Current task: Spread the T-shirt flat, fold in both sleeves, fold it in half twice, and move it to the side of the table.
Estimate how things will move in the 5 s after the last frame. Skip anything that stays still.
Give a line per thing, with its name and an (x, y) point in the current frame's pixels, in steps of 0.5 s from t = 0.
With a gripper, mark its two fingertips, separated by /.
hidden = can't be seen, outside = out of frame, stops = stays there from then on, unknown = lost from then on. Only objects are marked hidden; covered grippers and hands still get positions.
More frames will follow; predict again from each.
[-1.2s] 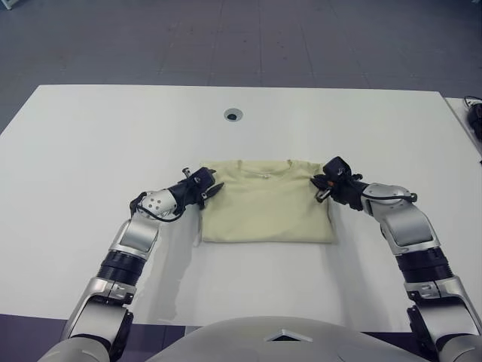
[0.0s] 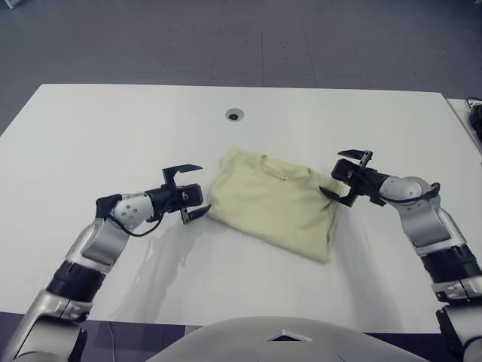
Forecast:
pale yellow T-shirt: (274, 204) (268, 207) (261, 210) (257, 208) (254, 197) stops
left gripper: (203, 168)/(212, 205) (205, 150)/(215, 188) (207, 132)/(219, 171) (209, 122)/(220, 161) (210, 124)/(216, 161) (202, 140)/(208, 178) (188, 192)/(192, 234) (212, 208)/(206, 243) (221, 224)/(216, 239) (219, 232)/(216, 237) (218, 230)/(216, 234)
right gripper: (337, 153)/(319, 187) (331, 165)/(312, 200) (325, 177)/(305, 213) (319, 189)/(299, 224) (314, 200)/(293, 233) (324, 192)/(302, 227) (300, 207)/(293, 250) (298, 201)/(295, 244) (296, 212)/(294, 247) (289, 224)/(296, 243) (297, 235)/(301, 244)

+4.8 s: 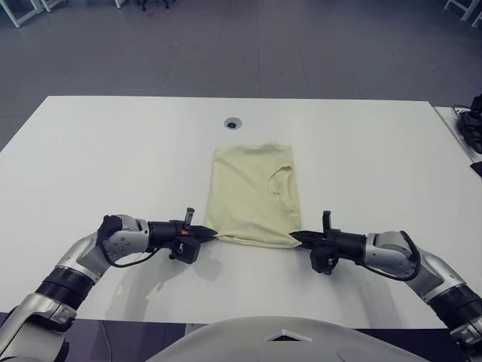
pale yellow T-shirt: (254, 195) (261, 201) (263, 252) (263, 266) (262, 257) (264, 246) (267, 235) (267, 235) (266, 228) (265, 228) (308, 175)
left gripper: (218, 232)/(216, 237) (218, 226)/(217, 231) (208, 286)/(207, 293) (208, 281)/(208, 290) (216, 235)/(217, 242) (216, 190)/(221, 201) (212, 146)/(222, 165) (230, 241)/(231, 245) (224, 253)/(223, 256) (208, 169)/(215, 189) (174, 120)/(202, 149)
right gripper: (288, 234)/(296, 242) (309, 238)/(309, 248) (339, 277)/(332, 294) (339, 270)/(329, 286) (320, 231)/(308, 243) (310, 195)/(299, 204) (305, 160)/(298, 167) (259, 210)/(257, 218) (258, 191)/(255, 193) (258, 184)/(256, 186) (306, 140)/(310, 160)

